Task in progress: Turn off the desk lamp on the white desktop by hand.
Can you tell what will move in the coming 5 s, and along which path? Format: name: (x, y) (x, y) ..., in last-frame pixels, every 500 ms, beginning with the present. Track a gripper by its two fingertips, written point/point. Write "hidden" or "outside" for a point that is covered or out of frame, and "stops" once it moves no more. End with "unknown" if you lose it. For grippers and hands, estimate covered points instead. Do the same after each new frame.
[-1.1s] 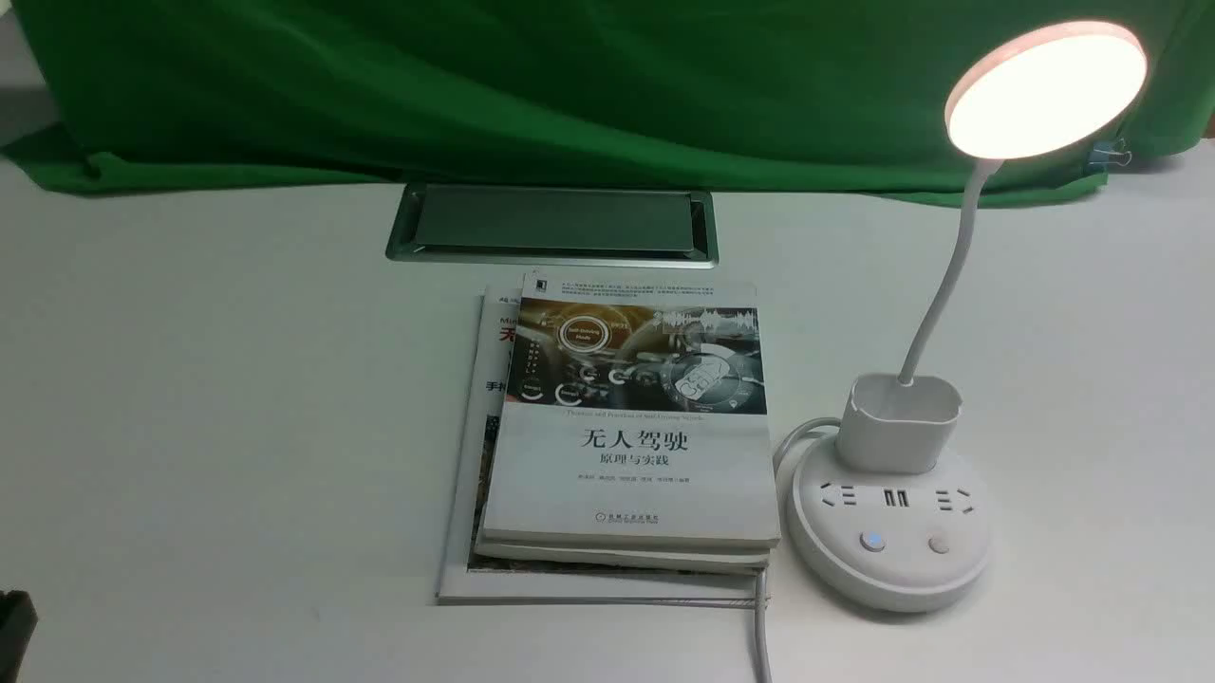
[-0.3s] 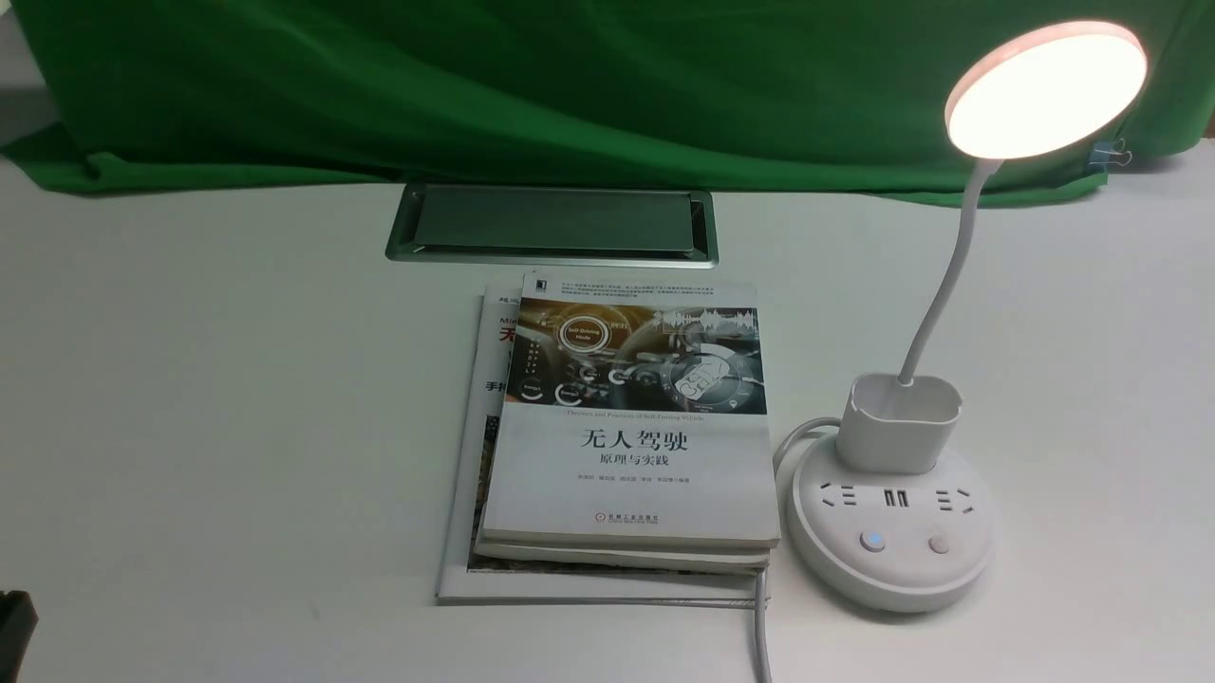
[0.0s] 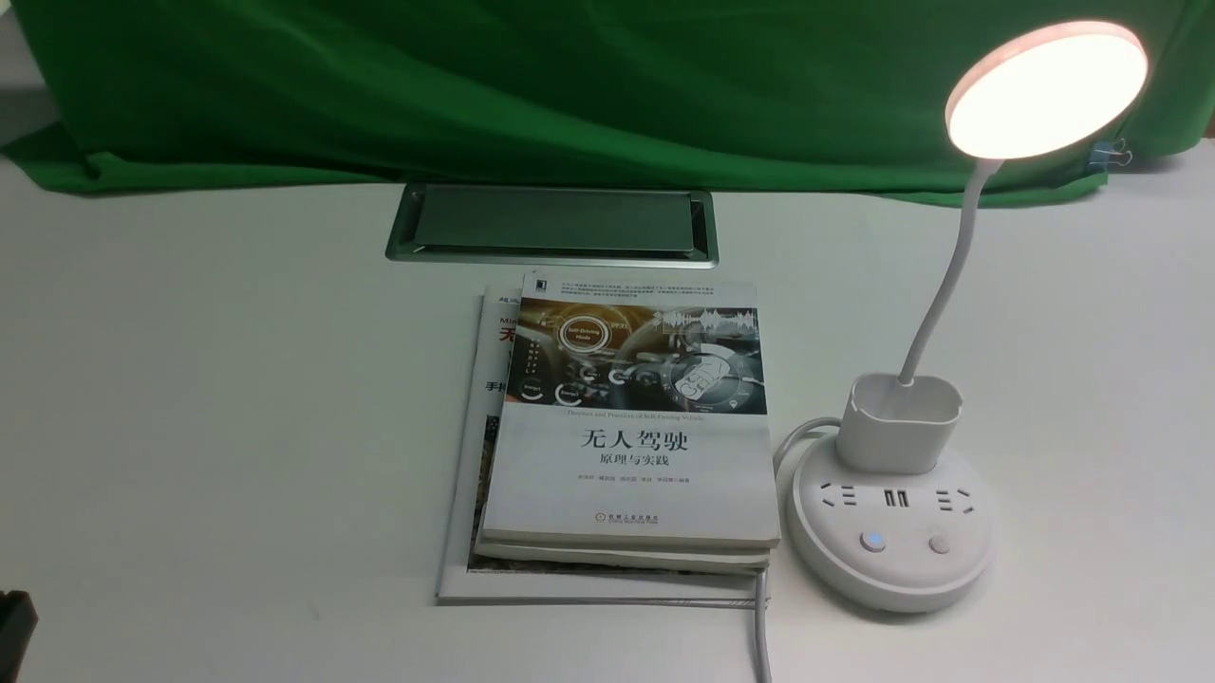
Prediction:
robot's right gripper: outside outside (1171, 542)/(1180, 541) (963, 541)/(970, 540) (939, 541)/(946, 540) (939, 525)/(946, 524) (1078, 527)/(1086, 526) (1186, 457)/(1196, 455) outside outside outside

